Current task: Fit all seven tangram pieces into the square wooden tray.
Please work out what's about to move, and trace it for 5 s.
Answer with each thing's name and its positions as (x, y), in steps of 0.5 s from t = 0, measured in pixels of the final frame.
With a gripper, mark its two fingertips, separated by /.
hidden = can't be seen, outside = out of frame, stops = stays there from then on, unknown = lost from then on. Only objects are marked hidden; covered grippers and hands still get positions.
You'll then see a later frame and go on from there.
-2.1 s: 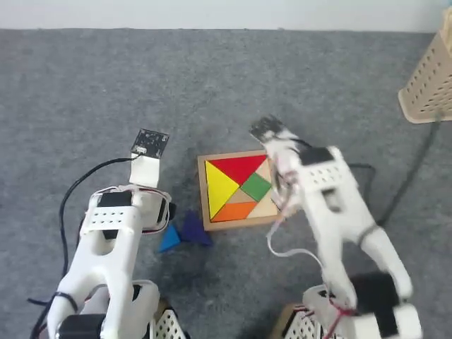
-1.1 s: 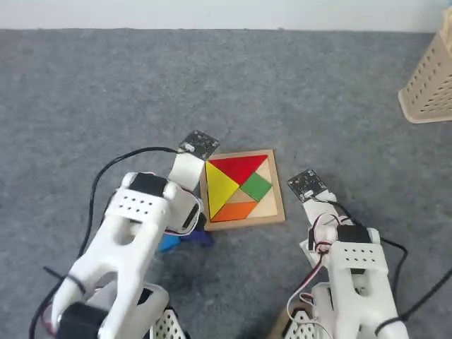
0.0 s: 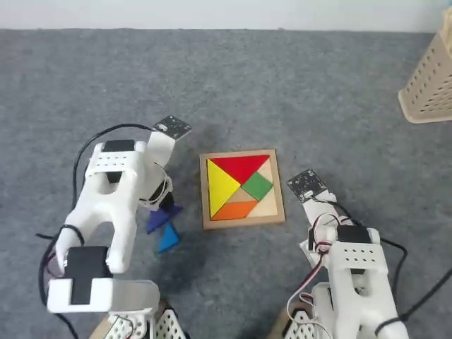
purple triangle piece: (160, 216) (160, 216) (158, 210) (163, 183) (227, 184) (232, 185) (237, 186) (242, 186) stops
left gripper: (154, 205)/(169, 213) (155, 208)/(170, 219) (155, 206)/(169, 217) (160, 178)/(174, 188) (224, 179)/(238, 188) (227, 180)/(242, 186) (229, 181)/(246, 183) (234, 180)/(251, 182) (236, 179)/(252, 187) (237, 179)/(252, 189) (234, 176)/(249, 186)

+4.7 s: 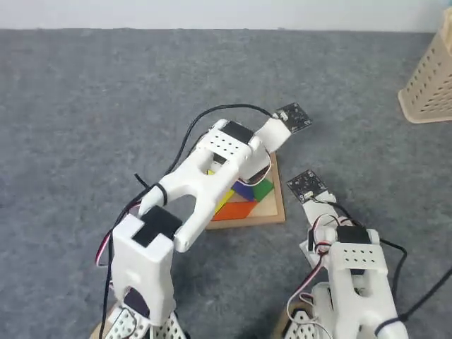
purple triangle piece: (245, 187) (242, 185) (240, 193) (243, 197) (245, 198) (245, 198) (246, 198) (248, 199) (258, 203) (265, 206) (266, 206)
left gripper: (238, 179)/(253, 189) (230, 174)/(245, 184) (229, 184)/(244, 194) (233, 188)/(248, 198) (237, 188)/(251, 198) (238, 188)/(252, 198) (239, 188)/(253, 198) (242, 191)/(257, 202) (252, 198)/(267, 209) (243, 188)/(258, 198) (217, 194)/(233, 204)

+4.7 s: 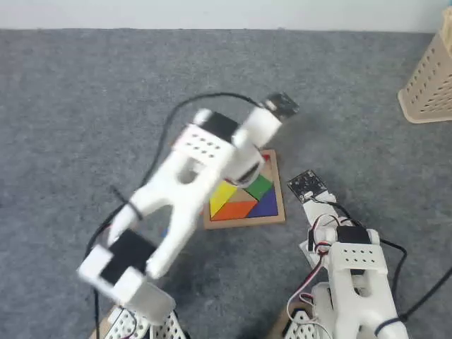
left gripper: (233, 179)/(249, 189) (207, 204)/(223, 214) (181, 229)/(197, 239) (166, 244)/(182, 255) (167, 244)/(185, 255) (167, 241)/(183, 251) (166, 218)/(181, 227) (166, 219)/(181, 228) (166, 229)/(181, 238) (167, 238)/(181, 247) (167, 233)/(181, 241)

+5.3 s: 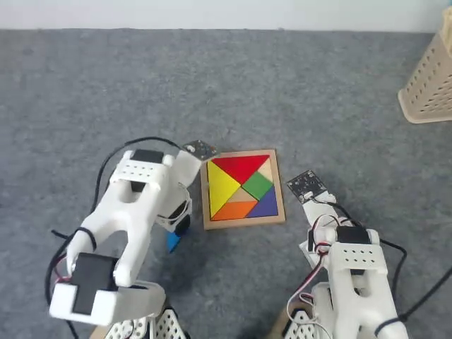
small blue triangle piece: (174, 237) (174, 237) (174, 239) (174, 240) (176, 220) (176, 221) (175, 222) (175, 223) (175, 223) (179, 213) (186, 197)
left gripper: (167, 228)/(180, 236) (165, 211)/(180, 220) (167, 242)/(182, 251) (167, 242)/(182, 251) (166, 203)/(181, 211) (164, 206)/(179, 214) (163, 209)/(178, 218) (163, 214)/(178, 224) (167, 225)/(181, 234) (169, 216)/(183, 225) (172, 203)/(188, 210)

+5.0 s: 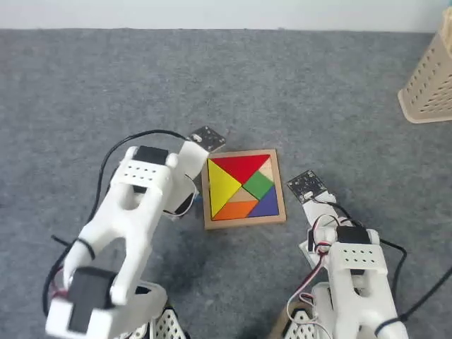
small blue triangle piece: (186, 197) (182, 194) (178, 190) (179, 191) (181, 191) (178, 197) (174, 196) (170, 179) hidden hidden hidden
left gripper: (172, 203)/(188, 210) (168, 195)/(186, 200) (164, 188)/(184, 190) (168, 188)/(189, 191) (173, 189)/(194, 191) (170, 197)/(189, 202) (166, 198)/(181, 205) (162, 183)/(177, 189) (230, 172)/(245, 179) (250, 172)/(264, 179) (254, 168)/(268, 175)

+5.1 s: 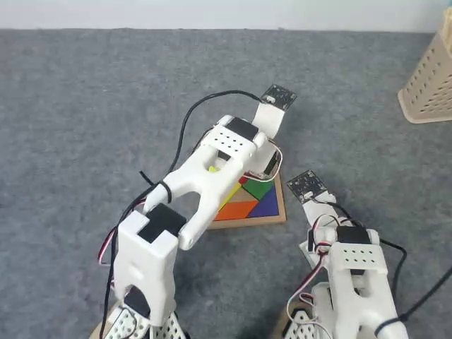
left gripper: (255, 167)/(269, 174) (261, 167)/(275, 174) (256, 164)/(270, 171) (253, 161)/(267, 167) (255, 157)/(269, 163) (256, 156)/(270, 163) (256, 160)/(270, 167) (249, 157)/(263, 162) (238, 147)/(253, 152) (227, 137)/(243, 141) (182, 148)/(198, 152)

